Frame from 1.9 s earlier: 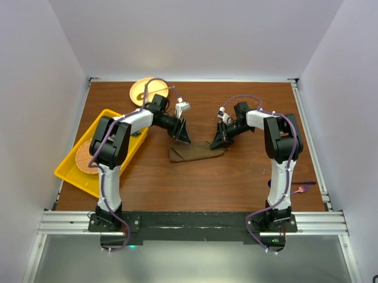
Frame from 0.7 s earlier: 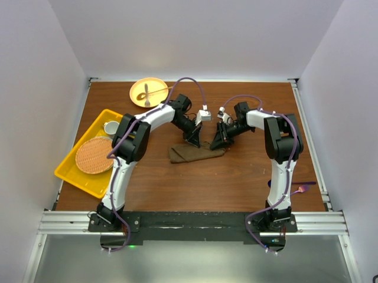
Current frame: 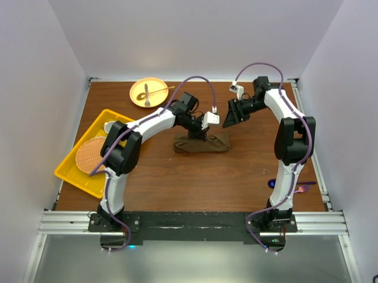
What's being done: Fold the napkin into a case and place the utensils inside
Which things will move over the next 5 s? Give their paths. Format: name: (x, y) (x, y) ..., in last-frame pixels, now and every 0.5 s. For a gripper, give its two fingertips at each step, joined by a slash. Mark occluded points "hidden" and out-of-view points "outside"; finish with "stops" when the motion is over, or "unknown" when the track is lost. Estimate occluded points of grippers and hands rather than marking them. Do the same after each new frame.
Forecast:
brown folded napkin: (201, 143) (204, 142) (205, 142) (205, 143) (204, 144) (208, 140) (216, 129) (210, 137) (208, 146) stops
robot's left gripper: (206, 139)/(206, 139) (209, 139)/(209, 139) (209, 140)/(209, 140) (209, 140)/(209, 140) (209, 141)/(209, 141) (209, 137)/(208, 142) (197, 117)/(198, 129) (173, 108)/(179, 115) (174, 114)/(179, 119) (188, 135)/(188, 135) (189, 150)/(189, 150)
robot's right gripper: (223, 127)/(229, 124) (215, 139)/(218, 134) (212, 142)/(214, 138) (210, 144)/(213, 139) (210, 144)/(211, 143) (211, 142)/(212, 142) (223, 130)/(223, 129) (216, 137)/(216, 136) (216, 156)/(215, 145) (224, 131)/(225, 125) (229, 158)/(229, 155)

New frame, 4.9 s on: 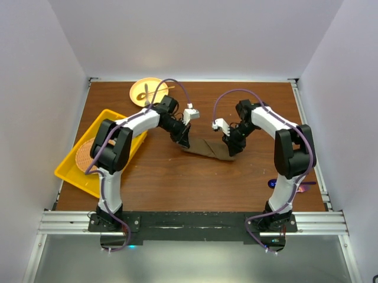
purple spoon: (289, 183) (289, 183) (289, 183) (289, 183) (289, 183) (289, 183) (289, 183) (288, 174) (288, 168) (284, 152) (246, 126)
robot's left gripper: (190, 147)/(190, 147) (191, 144)/(191, 144) (184, 125)/(186, 128) (191, 134)/(193, 137) (193, 133)/(196, 137) (184, 114)/(188, 121) (178, 127)/(182, 134) (177, 126)/(181, 133) (176, 126)/(181, 133) (171, 114)/(177, 122) (174, 80)/(179, 92)
robot's right gripper: (230, 156)/(230, 153) (225, 165)/(225, 161) (218, 150)/(220, 142) (221, 162)/(223, 155) (215, 165)/(218, 157) (281, 157)/(285, 143) (285, 182)/(285, 167) (285, 176)/(285, 175) (285, 171)/(284, 164) (281, 158)/(281, 158) (238, 107)/(238, 107)

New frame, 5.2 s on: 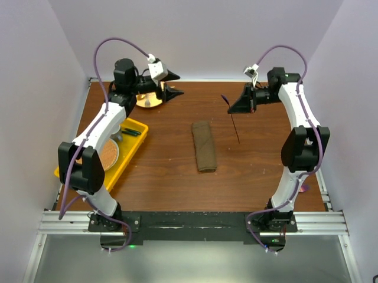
purple spoon: (230, 117) (219, 135) (216, 137) (215, 140) (207, 129) (205, 131) (203, 128) (198, 123) (196, 117) stops
robot's left gripper: (180, 78)/(184, 92) (204, 103)/(203, 112) (204, 107)/(203, 117) (202, 117)/(202, 117) (196, 109)/(196, 109) (194, 113)/(194, 113) (193, 107)/(194, 112) (180, 92)/(181, 95) (181, 88)/(182, 92) (185, 92)/(185, 95) (188, 92)/(189, 93)
robot's right gripper: (228, 111)/(228, 111) (215, 127)/(215, 127) (211, 129)/(211, 129) (209, 129)/(208, 130) (210, 133)/(213, 124) (207, 136)/(210, 130) (203, 134)/(203, 134) (197, 128)/(197, 128) (195, 123)/(195, 123) stops

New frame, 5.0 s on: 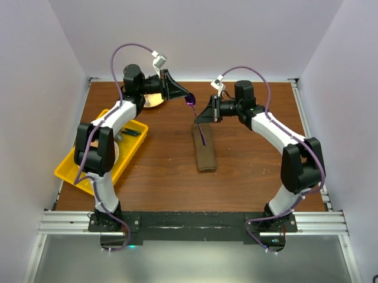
purple spoon: (196, 116) (196, 114) (195, 123) (193, 124) (195, 126) (197, 133) (198, 135) (197, 138) (198, 145) stops
robot's left gripper: (189, 92)/(189, 93) (191, 93)/(191, 93) (191, 103)/(191, 103) (190, 105)/(190, 105) (193, 107)/(193, 107) (195, 118)/(195, 118) (197, 119)/(197, 119) (196, 123)/(196, 123) (197, 130)/(197, 130) (197, 128)/(198, 130) (191, 101)/(194, 108)
robot's right gripper: (194, 122)/(194, 122) (200, 115)/(204, 116) (209, 127)/(214, 128) (210, 127)/(215, 127) (210, 131)/(215, 131) (208, 132)/(214, 134) (207, 132)/(212, 133) (207, 132)/(207, 132) (207, 132)/(207, 132) (205, 131)/(210, 132) (240, 126)/(246, 118)

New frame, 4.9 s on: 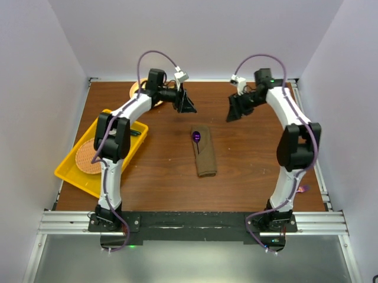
iridescent fork: (290, 195) (290, 195) (290, 195) (289, 189) (278, 169) (250, 122) (225, 138) (219, 150) stops
robot's left gripper: (194, 105)/(197, 111) (189, 102)/(192, 110) (191, 108)/(194, 115) (191, 105)/(194, 112) (189, 102)/(194, 108) (184, 87)/(189, 92) (202, 87)/(204, 93) (211, 111)/(209, 113) (215, 120)/(213, 121) (217, 124)/(216, 124) (218, 125)/(216, 126)
robot's right gripper: (227, 121)/(234, 117) (293, 177)/(292, 163) (295, 199)/(294, 186) (297, 192)/(297, 188) (286, 170)/(286, 170) (254, 115)/(254, 114) (223, 135)/(223, 134) (217, 144)/(217, 144) stops

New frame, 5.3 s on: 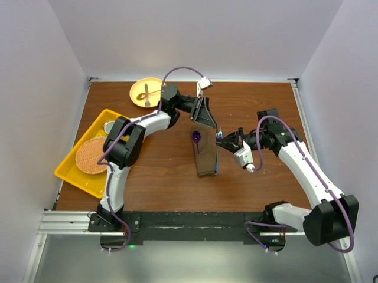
iridescent fork: (218, 150) (217, 150) (216, 149) (209, 97) (206, 100) (205, 112) (206, 110) (204, 115) stops
robot's left gripper: (217, 127)/(216, 127) (218, 131)/(217, 131) (214, 128)/(214, 128) (197, 72)/(197, 72) (191, 81)/(191, 81) (196, 92)/(196, 92) (198, 79)/(201, 82) (188, 81)/(191, 83) (197, 89)/(198, 90) (202, 89)/(202, 89) (203, 90)/(203, 90)
robot's right gripper: (215, 143)/(215, 143) (214, 143)/(214, 143) (217, 152)/(212, 136) (224, 136)/(224, 113) (215, 115)/(223, 99) (199, 111)/(204, 108) (200, 111)/(200, 111) (199, 117)/(199, 117) (198, 112)/(198, 113) (198, 113)/(198, 113) (198, 110)/(201, 113)

